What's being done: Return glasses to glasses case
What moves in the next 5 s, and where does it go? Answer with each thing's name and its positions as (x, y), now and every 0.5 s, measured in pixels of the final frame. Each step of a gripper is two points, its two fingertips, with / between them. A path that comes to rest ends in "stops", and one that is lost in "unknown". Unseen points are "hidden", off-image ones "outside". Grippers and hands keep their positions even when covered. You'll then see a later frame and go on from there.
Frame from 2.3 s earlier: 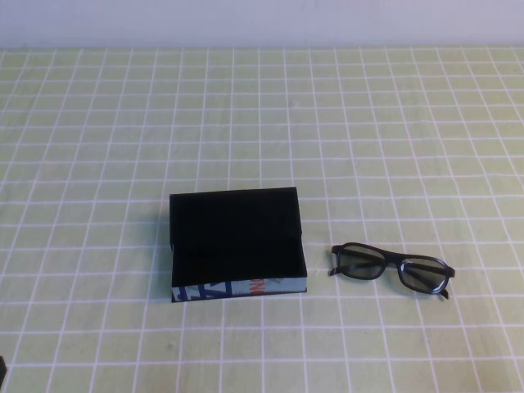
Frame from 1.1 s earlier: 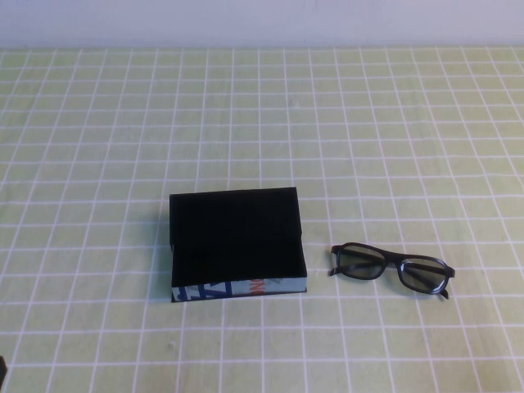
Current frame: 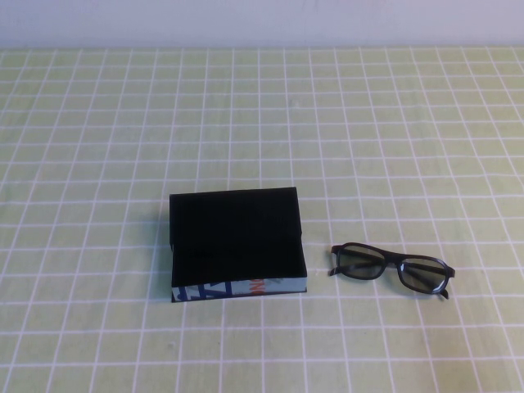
black-framed glasses: (392, 268) (392, 268) (392, 268) (392, 268) (392, 268) (392, 268) (392, 268) (392, 268) (392, 268) (387, 281) (383, 244)
robot's left gripper: outside outside outside outside outside outside (5, 295)/(5, 295) (9, 296)/(9, 296) (10, 300)/(10, 300) stops
robot's right gripper: outside outside outside outside outside (477, 100)/(477, 100) (386, 207)/(386, 206) (376, 254)/(387, 233) (374, 270)/(384, 252) (376, 269)/(377, 268) (371, 237)/(372, 236)

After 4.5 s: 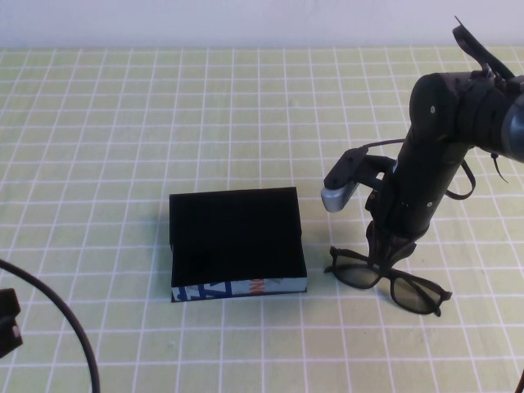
black-framed glasses: (387, 281) (383, 244) (296, 199) (250, 232) (242, 251) (239, 260) stops
robot's left gripper: (10, 302)/(10, 302) (10, 303)/(10, 303) (15, 303)/(15, 303) (16, 304)/(16, 304) (16, 304)/(16, 304) (16, 304)/(16, 304) (81, 323)/(81, 323) (166, 315)/(166, 315) (185, 311)/(185, 311) (180, 303)/(180, 303) (178, 300)/(178, 300)
robot's right gripper: (376, 269)/(377, 268) (371, 237)/(372, 236) (289, 190)/(289, 189) (231, 228)/(231, 227) (234, 248)/(234, 246) (231, 253)/(232, 245) (254, 191)/(254, 190) (312, 150)/(312, 150) (299, 185)/(300, 185) (284, 196)/(284, 196) (249, 201)/(249, 201)

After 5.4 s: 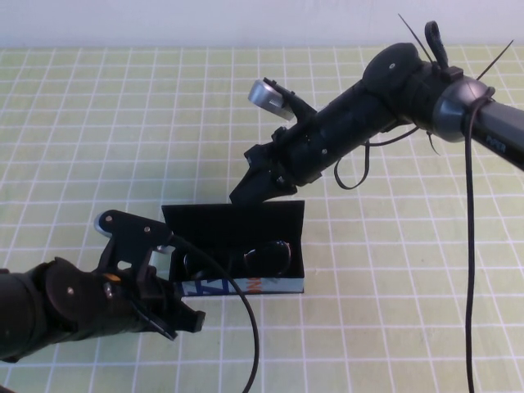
black glasses case: (235, 249) (235, 264) stops
robot's left gripper: (178, 299)/(178, 299) (189, 303)/(189, 303) (165, 335)/(165, 335) outside outside outside outside outside outside (13, 376)/(13, 376) (50, 370)/(50, 370)
robot's right gripper: (235, 202)/(235, 202) (227, 242)/(227, 242) (242, 262)/(242, 262) (248, 218)/(248, 218) (349, 89)/(349, 89) outside outside outside outside stops

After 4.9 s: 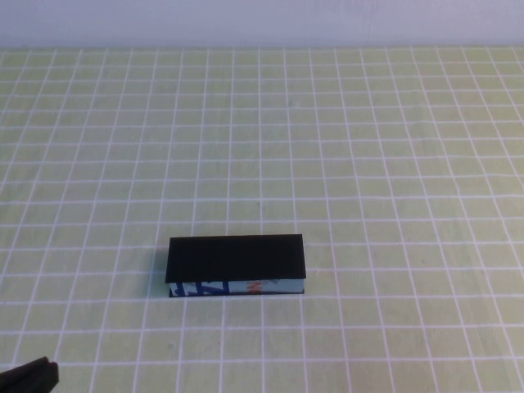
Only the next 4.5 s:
robot's left gripper: (50, 372)/(50, 372) outside outside outside stops

